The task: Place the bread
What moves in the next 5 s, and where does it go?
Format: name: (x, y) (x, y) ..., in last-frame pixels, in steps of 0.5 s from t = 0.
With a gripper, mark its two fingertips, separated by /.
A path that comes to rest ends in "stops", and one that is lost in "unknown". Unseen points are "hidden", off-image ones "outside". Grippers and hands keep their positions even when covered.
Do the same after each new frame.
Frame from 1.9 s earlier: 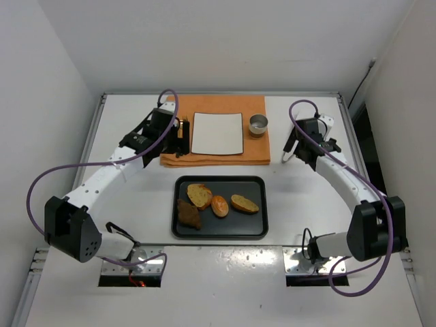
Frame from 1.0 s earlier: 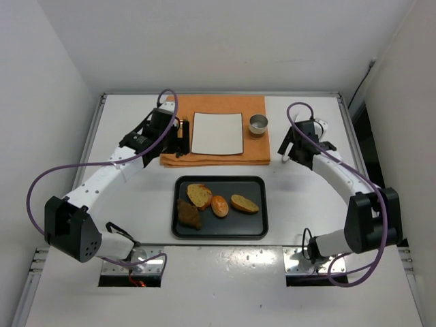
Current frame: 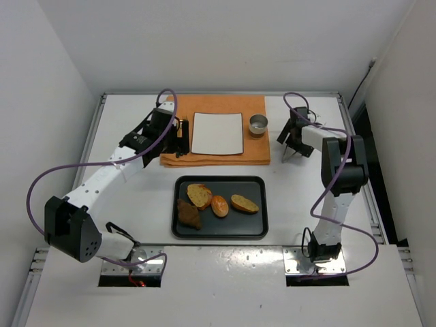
metal tongs: (298, 138) (295, 135) (307, 128) (294, 156) (276, 184) (268, 194) (262, 201) (260, 205) (256, 195) (240, 165) (221, 141)
narrow bread slice: (245, 204) (245, 204) (245, 204) (245, 204) (245, 204) (245, 204) (244, 204) (244, 204) (241, 192) (226, 155) hidden
robot's left gripper: (162, 144)/(186, 144) (161, 144)/(185, 144) (161, 143)/(185, 144) (162, 143)/(186, 143) (163, 141)/(187, 142) (164, 141)/(188, 141) (166, 141)/(190, 141) (167, 142)/(191, 142) (168, 142)/(191, 142) (164, 142)/(188, 140) (149, 143)/(173, 138)
robot's right gripper: (285, 144)/(303, 154) (288, 138)/(302, 145) (295, 137)/(305, 143) (293, 157)/(304, 161) (273, 186)/(284, 187) (265, 197)/(276, 194) (260, 205)/(271, 198) (259, 208)/(268, 202) (261, 206)/(261, 206) (242, 166)/(244, 165) (216, 141)/(218, 140)

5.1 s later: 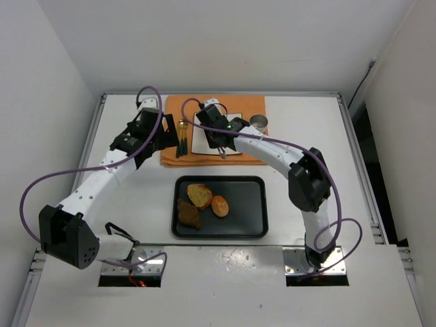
metal tongs: (216, 136) (219, 133) (234, 182) (239, 206) (242, 198) (237, 154) (233, 132) (233, 130) (231, 148) (223, 185) (227, 202)
small oval bread roll: (219, 206) (219, 206) (219, 206) (220, 205) (224, 201) hidden hidden hidden (228, 121) stops
robot's right gripper: (216, 140)/(218, 139) (215, 137)/(223, 135) (232, 183)/(241, 178) (238, 214)/(247, 207) (243, 204)/(249, 200) (237, 151)/(243, 150) (234, 136)/(240, 135) (228, 134)/(238, 132) (231, 139)/(242, 136) (224, 200)/(234, 194) (227, 208)/(233, 204)

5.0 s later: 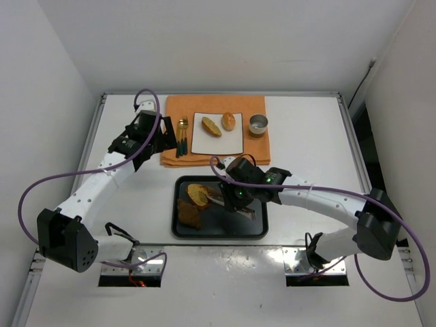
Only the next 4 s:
metal tongs: (227, 202) (234, 192) (231, 172) (225, 160) (227, 155) (241, 147) (286, 141) (299, 140) (306, 151)
wide bread slice: (198, 196) (205, 180) (207, 151) (208, 140) stops
robot's right gripper: (227, 207)/(233, 204) (236, 195)/(238, 193) (232, 172)/(234, 170) (227, 158)/(229, 157) (224, 159)/(233, 156) (231, 146)/(241, 144) (288, 144)/(298, 146) (292, 142)/(308, 147) (296, 134)/(318, 143)

